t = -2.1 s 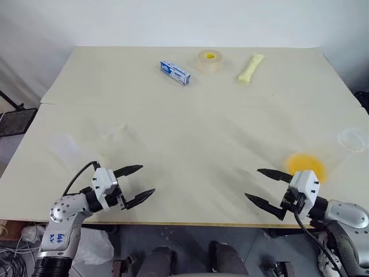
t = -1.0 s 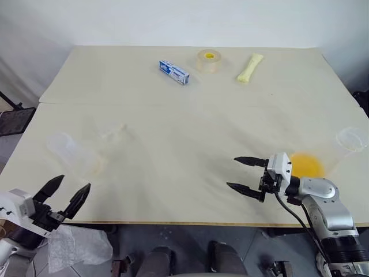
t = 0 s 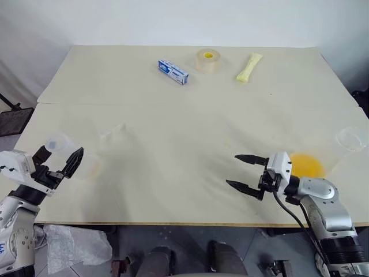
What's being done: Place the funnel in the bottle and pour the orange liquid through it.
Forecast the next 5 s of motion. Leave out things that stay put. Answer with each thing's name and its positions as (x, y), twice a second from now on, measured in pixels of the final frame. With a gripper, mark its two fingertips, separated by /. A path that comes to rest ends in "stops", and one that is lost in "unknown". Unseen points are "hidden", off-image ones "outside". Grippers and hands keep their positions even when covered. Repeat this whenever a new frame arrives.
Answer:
small translucent conical flask: (77, 156) (105, 146) (140, 132) (175, 130) (191, 134) stops
left gripper: (53, 142)/(83, 147) (90, 129)/(112, 137) (136, 113)/(149, 126) (177, 112)/(186, 127) (198, 117)/(204, 133) (186, 114)/(195, 136) (130, 119)/(146, 138) (79, 153)/(101, 164) (93, 139)/(118, 147) (107, 131)/(129, 138) (116, 126)/(128, 130)
right gripper: (235, 156)/(225, 181) (241, 154)/(231, 179) (249, 152)/(239, 178) (254, 147)/(241, 174) (256, 144)/(241, 171) (258, 139)/(243, 166) (256, 138)/(243, 166) (250, 138)/(239, 165) stops

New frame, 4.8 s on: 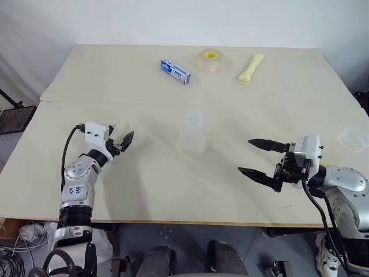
clear plastic funnel: (117, 133) (118, 127) (144, 111) (171, 94) (185, 95) (192, 104) (195, 107) (195, 109) stops
left gripper: (115, 125)/(134, 131) (117, 126)/(120, 128) (141, 113)/(143, 115) (164, 100)/(166, 103) (176, 100)/(177, 103) (183, 106)/(183, 109) (181, 111)/(181, 118) (168, 119)/(168, 135) (154, 126)/(155, 151) (159, 135)/(160, 158) (164, 137)/(164, 161)
right gripper: (247, 141)/(238, 168) (248, 138)/(238, 164) (253, 136)/(240, 163) (257, 135)/(242, 162) (259, 136)/(242, 163) (259, 137)/(242, 164) (264, 137)/(245, 163) (276, 139)/(253, 161) (289, 141)/(261, 159) (324, 158)/(289, 164) (353, 167)/(314, 166)

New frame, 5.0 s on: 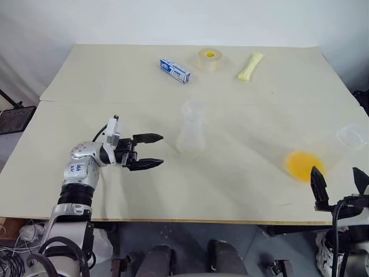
large clear plastic bottle: (325, 154) (325, 154) (326, 154) (328, 151) (298, 115) (250, 91) (233, 76) (228, 69) (226, 64) (226, 61) (227, 59)
left gripper: (164, 137)/(164, 161) (164, 141)/(163, 167) (165, 143)/(164, 169) (164, 143)/(163, 170) (164, 131)/(164, 157) (158, 124)/(162, 147) (156, 120)/(160, 144) stops
right gripper: (353, 167)/(314, 166) (367, 149)/(328, 146) (366, 138)/(328, 135) (356, 132)/(329, 130) (318, 90)/(290, 95) (255, 62)/(232, 83) (213, 65)/(204, 89) (197, 70)/(196, 93) (193, 70)/(193, 94) stops

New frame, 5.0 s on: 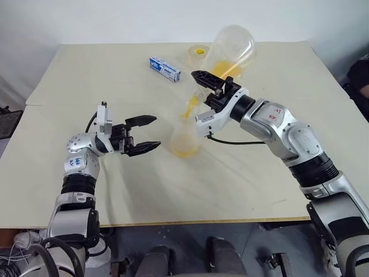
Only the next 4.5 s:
large clear plastic bottle: (227, 59) (224, 58) (222, 57) (219, 51) (217, 52) (219, 51) (228, 60) (245, 82) (263, 104) (273, 117)
right gripper: (191, 73)/(194, 95) (189, 74)/(193, 96) (188, 74)/(192, 97) (184, 72)/(190, 94) (184, 74)/(190, 96) (186, 71)/(191, 94) (198, 67)/(199, 90) (234, 77)/(224, 92) (270, 88)/(249, 95) (298, 91)/(266, 94)

